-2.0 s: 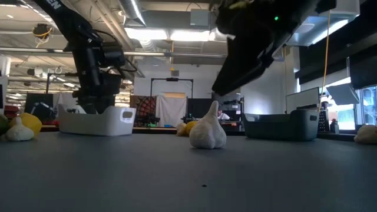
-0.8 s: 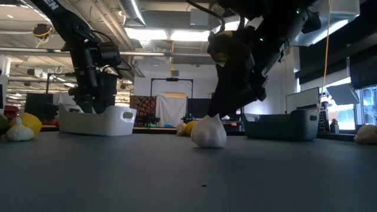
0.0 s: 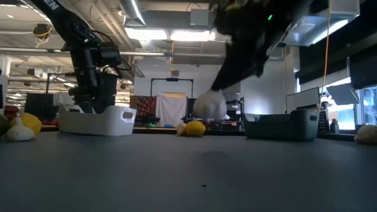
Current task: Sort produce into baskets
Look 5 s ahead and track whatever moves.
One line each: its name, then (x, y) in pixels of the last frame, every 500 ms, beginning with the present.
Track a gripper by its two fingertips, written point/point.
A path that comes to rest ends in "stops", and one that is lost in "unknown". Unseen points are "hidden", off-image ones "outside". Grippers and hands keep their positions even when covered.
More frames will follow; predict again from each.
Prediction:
white garlic bulb: (210, 105) (272, 52) hidden hidden hidden hidden hidden hidden hidden hidden hidden
robot's left gripper: (92, 117)/(103, 119) (92, 117)/(104, 119) (92, 117)/(103, 119) (91, 117)/(103, 119) (92, 117)/(103, 119) (92, 117)/(104, 119) (93, 116)/(105, 119) (94, 110)/(106, 113) (111, 95)/(117, 92) (114, 95)/(117, 96) (108, 110)/(113, 116)
robot's right gripper: (217, 86)/(217, 87) (279, 31)/(279, 32) outside outside outside outside outside outside outside outside outside

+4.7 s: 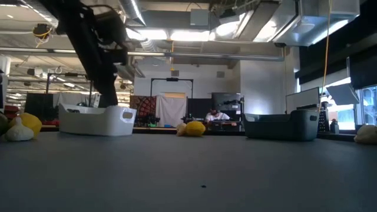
robot's left gripper: (113, 103)/(116, 105) (104, 110)/(110, 117) (95, 109)/(105, 117) (108, 94)/(119, 98) (132, 89)/(145, 83) (151, 100)/(164, 93) (161, 116)/(175, 112) (171, 124)/(184, 124) (171, 132)/(183, 133) (176, 130)/(182, 130) (178, 133)/(180, 133)
robot's right gripper: outside outside/(376, 18) (323, 10)/(322, 21) (303, 20)/(305, 29) (289, 14)/(292, 21) (283, 18)/(287, 25) (283, 18)/(287, 24) (283, 20)/(287, 26) (284, 24)/(288, 29) stops

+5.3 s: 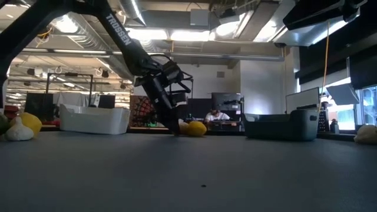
white garlic bulb: (183, 128) (186, 103) (194, 65) (206, 39) (212, 25) (213, 22) (214, 21) (213, 21) (215, 21) (258, 10) hidden
robot's left gripper: (178, 132)/(179, 132) (180, 105)/(180, 105) (188, 68)/(188, 68) (198, 48)/(198, 47) (203, 36)/(203, 36) (203, 35)/(203, 35) (203, 34)/(203, 33) (203, 34)/(203, 33) (203, 36)/(201, 30) (183, 54)/(178, 48) (183, 54)/(179, 48)
robot's right gripper: (284, 23)/(288, 29) (287, 27)/(290, 33) (287, 27)/(290, 33) (273, 18)/(281, 31) (236, 22)/(245, 33) (212, 11)/(220, 26) (209, 18)/(215, 26) (210, 19)/(214, 26) (212, 21)/(216, 27) (258, 6)/(257, 15) outside

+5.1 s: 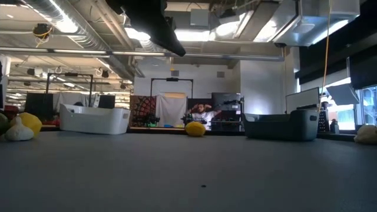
robot's right gripper: outside outside outside outside outside outside outside (348, 64)/(363, 66) (329, 74)/(344, 72) (321, 86)/(338, 80) (325, 95)/(339, 89)

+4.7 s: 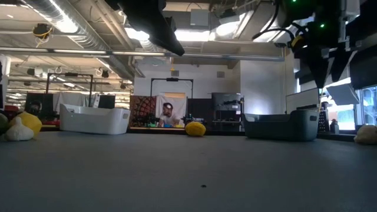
white garlic bulb: (368, 135) (368, 135) (368, 135) (368, 135) (368, 134) (367, 130) (362, 117) (360, 106) (366, 92) hidden hidden
robot's right gripper: (320, 88)/(336, 82) (346, 110)/(356, 100) (361, 125)/(371, 112) (373, 144)/(375, 128) (374, 143)/(374, 133) (375, 136)/(373, 127) (365, 120)/(370, 115) (356, 107)/(364, 106) (367, 100)/(376, 102) outside outside

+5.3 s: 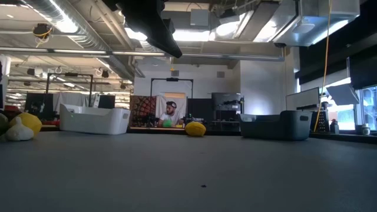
robot's right gripper: outside outside outside outside outside outside outside (338, 59)/(348, 69) (344, 87)/(356, 83) (372, 117)/outside outside

